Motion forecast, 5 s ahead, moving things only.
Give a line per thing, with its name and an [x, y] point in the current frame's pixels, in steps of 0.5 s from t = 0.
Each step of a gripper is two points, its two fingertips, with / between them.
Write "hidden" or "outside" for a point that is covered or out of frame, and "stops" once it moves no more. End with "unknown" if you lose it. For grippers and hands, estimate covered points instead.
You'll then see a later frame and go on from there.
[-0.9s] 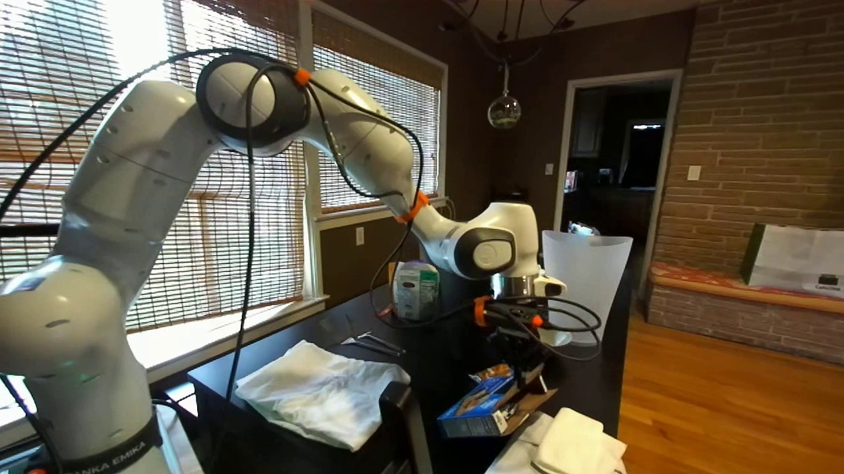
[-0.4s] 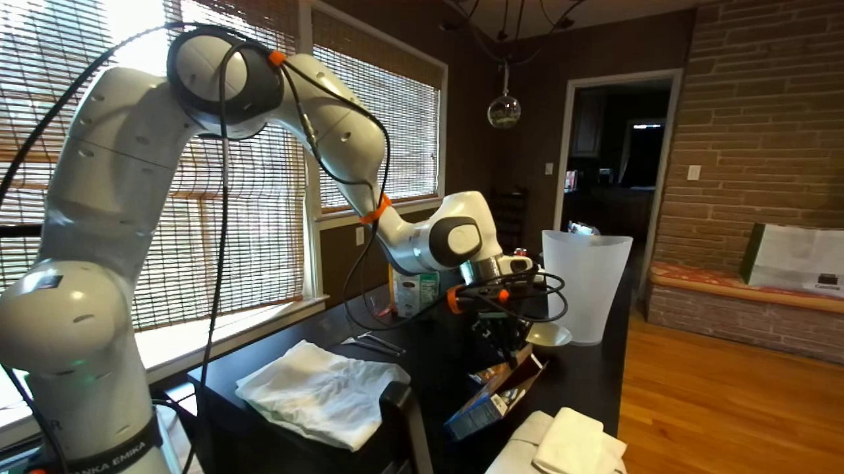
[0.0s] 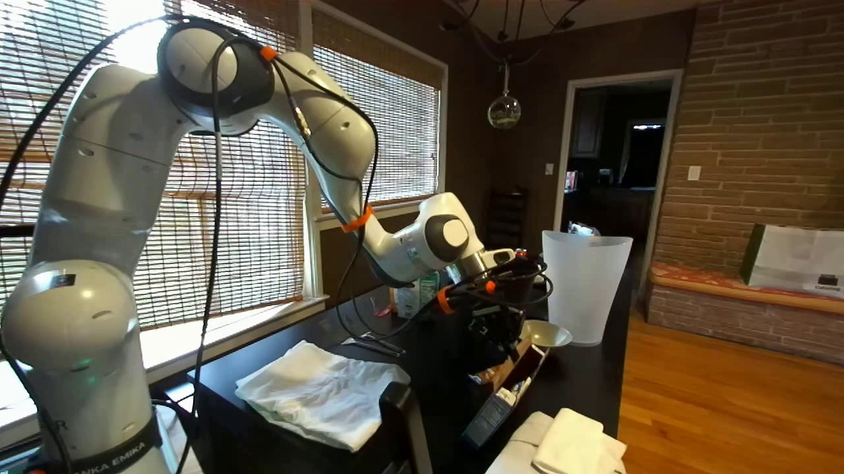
gripper: [516, 358]/[516, 358] [518, 355]/[517, 355] [517, 355]/[517, 355] [516, 348]/[515, 348] [508, 349]/[508, 349] [501, 352]/[501, 353] [496, 355]/[495, 356] [494, 356]/[494, 356] [492, 356]/[492, 356] [491, 356]/[489, 359] [495, 346]/[481, 365]

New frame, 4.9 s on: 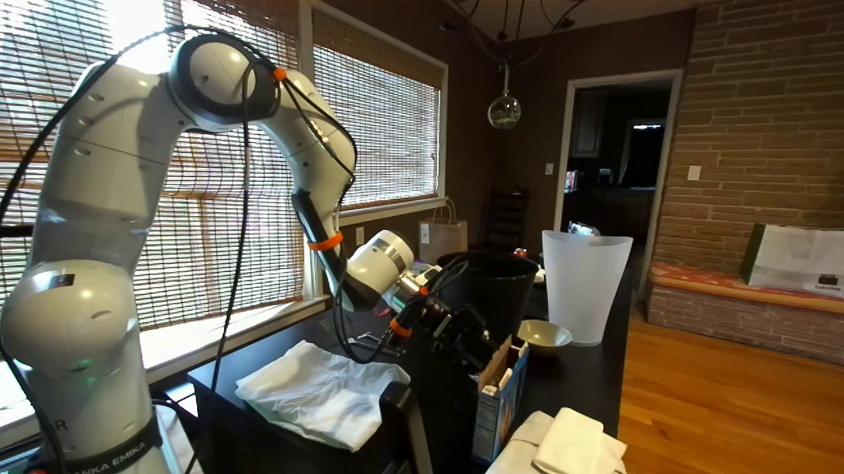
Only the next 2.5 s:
gripper: [495, 348]/[482, 365] [495, 338]/[473, 367] [500, 325]/[479, 354] [518, 289]/[494, 316] [525, 294]/[493, 310] [529, 272]/[494, 284]

